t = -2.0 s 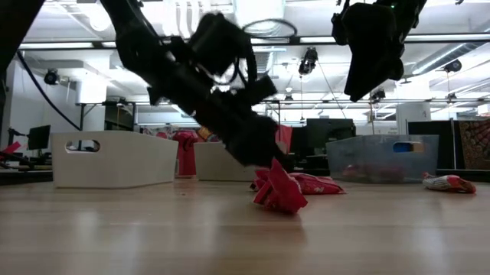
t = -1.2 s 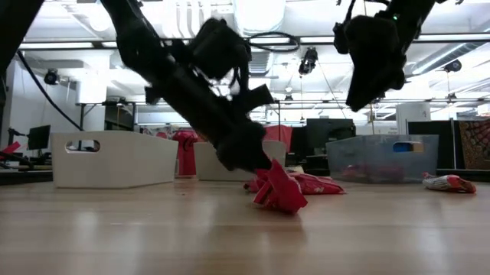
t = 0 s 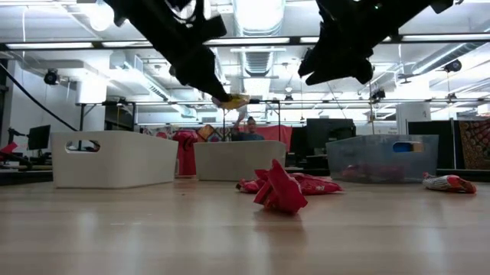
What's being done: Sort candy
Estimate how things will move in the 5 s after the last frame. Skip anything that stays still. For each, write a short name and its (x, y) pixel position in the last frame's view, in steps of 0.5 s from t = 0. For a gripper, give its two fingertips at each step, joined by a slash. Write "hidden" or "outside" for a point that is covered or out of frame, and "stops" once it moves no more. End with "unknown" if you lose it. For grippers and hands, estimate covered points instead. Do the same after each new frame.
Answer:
yellow wrapped candy: (231, 101) (232, 126) hidden hidden hidden hidden hidden hidden hidden hidden hidden
red and white wrapped candy: (449, 183) (449, 183) (449, 183) (449, 183) (449, 183) (449, 183) (449, 183) (449, 183) (429, 167) (397, 141) (320, 72)
robot's left gripper: (225, 99)/(225, 99) (226, 122)/(226, 122) (221, 139)/(223, 141) (224, 92)/(227, 92) (196, 57)/(196, 51) (183, 44)/(180, 34) (193, 35)/(191, 24) (196, 46)/(194, 37) (199, 41)/(197, 32) (211, 19)/(205, 5) (235, 21)/(232, 8)
robot's right gripper: (300, 74)/(306, 82) (303, 93)/(309, 98) (302, 91)/(308, 97) (293, 29)/(296, 35) (313, 29)/(315, 38) (376, 67)/(380, 73) (471, 100)/(480, 103) (456, 179)/(464, 168) (454, 192)/(456, 189) (402, 148)/(402, 148) (325, 81)/(325, 81)

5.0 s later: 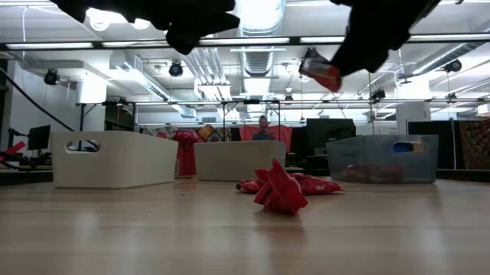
red and white wrapped candy: (320, 72) (294, 71) (297, 74) (294, 74) (252, 66) (143, 101) hidden hidden hidden hidden hidden
robot's left gripper: (235, 21)/(232, 8) (266, 39)/(267, 28) (293, 63)/(297, 55) (293, 60)/(293, 59) (271, 47)/(271, 47) (140, 85)/(140, 85) (125, 127)/(125, 127) (129, 132)/(129, 134) (142, 103)/(143, 104) (172, 50)/(171, 44) (178, 53)/(178, 49)
robot's right gripper: (325, 81)/(325, 81) (296, 76)/(296, 76) (298, 78)/(298, 78) (297, 78)/(297, 78) (289, 47)/(292, 55) (298, 6)/(308, 16) (293, 38)/(303, 46) (292, 41)/(302, 51) (310, 67)/(312, 73) (330, 113)/(322, 117) (320, 176)/(313, 171)

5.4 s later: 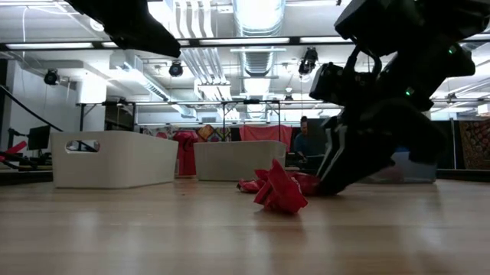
red KitKat candy: (307, 184) (305, 133) (330, 96) (360, 127) (369, 155) (371, 166) stops
robot's left gripper: (178, 54)/(178, 49) (179, 60)/(180, 57) (190, 61)/(191, 59) (191, 61)/(192, 58) (198, 68)/(200, 66) (227, 78)/(229, 75) (246, 105)/(250, 105) (253, 123)/(258, 125) (264, 147)/(270, 150) (271, 180)/(281, 196) (271, 187)/(277, 197)
robot's right gripper: (318, 196)/(315, 193) (311, 144)/(311, 144) (336, 100)/(337, 101) (376, 127)/(377, 127) (373, 135)/(383, 133) (355, 111)/(364, 113) (352, 87)/(358, 93) (348, 92)/(354, 98) (340, 99)/(347, 104) stops

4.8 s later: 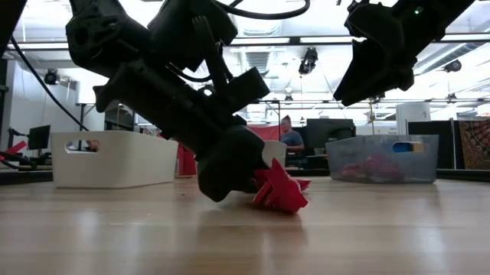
red KitKat candy: (274, 185) (276, 184) (279, 148) (280, 107) (272, 101) (272, 103) (286, 95) (359, 124) (396, 163) (402, 171) (402, 171)
robot's left gripper: (271, 184)/(279, 198) (273, 188)/(275, 191) (281, 130)/(282, 130) (281, 103)/(281, 103) (272, 98)/(272, 98) (272, 98)/(273, 98) (253, 91)/(254, 92) (226, 80)/(229, 82) (226, 90)/(228, 91) (221, 101)/(213, 95) (267, 140)/(252, 137)
robot's right gripper: (337, 98)/(344, 103) (336, 98)/(343, 103) (322, 79)/(325, 85) (280, 86)/(282, 86) (289, 95)/(290, 93) (286, 101)/(286, 100) (299, 89)/(299, 89) (375, 112)/(375, 112) (378, 127)/(388, 122) (354, 90)/(363, 91) (358, 82)/(365, 85)

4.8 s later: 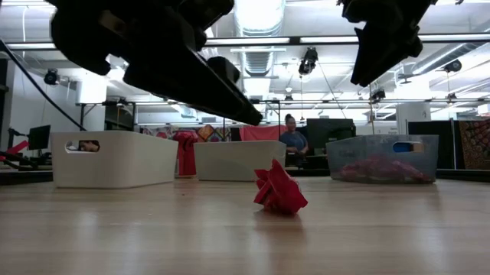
red KitKat candy: (280, 190) (280, 190) (279, 187) (274, 187) (269, 188) (266, 188) (262, 188) (252, 187) (277, 108) (360, 98) (379, 131)
robot's left gripper: (254, 119)/(238, 111) (274, 172)/(265, 173) (270, 203)/(269, 203) (266, 72)/(266, 72) (216, 42)/(216, 42) (202, 14)/(202, 14) (188, 20)/(188, 20) (168, 39)/(168, 39) (138, 27)/(138, 27) (131, 17)/(131, 17) (133, 10)/(133, 10)
robot's right gripper: (355, 83)/(362, 85) (367, 80)/(373, 84) (381, 78)/(385, 83) (346, 16)/(346, 23) (340, 4)/(336, 15) (312, 98)/(297, 102) (283, 185)/(269, 177) (266, 213)/(262, 209) (277, 113)/(277, 114) (375, 99)/(376, 98) (372, 131)/(379, 129)

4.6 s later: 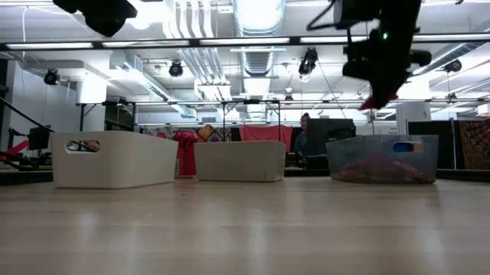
red KitKat candy: (379, 100) (379, 139) (379, 163) stops
robot's left gripper: (133, 14)/(133, 14) (130, 10)/(130, 10) (97, 28)/(97, 28) (87, 34)/(87, 34) (90, 55)/(90, 55) (90, 69)/(90, 69) (90, 72)/(90, 72) stops
robot's right gripper: (379, 105)/(381, 105) (369, 130)/(377, 127) (318, 109)/(318, 111) (342, 113)/(342, 113) (358, 109)/(358, 110) (364, 127)/(364, 127) (374, 143)/(374, 143) (374, 122)/(374, 122) (404, 51)/(402, 51) (389, 76)/(388, 77) (387, 76)/(386, 77)

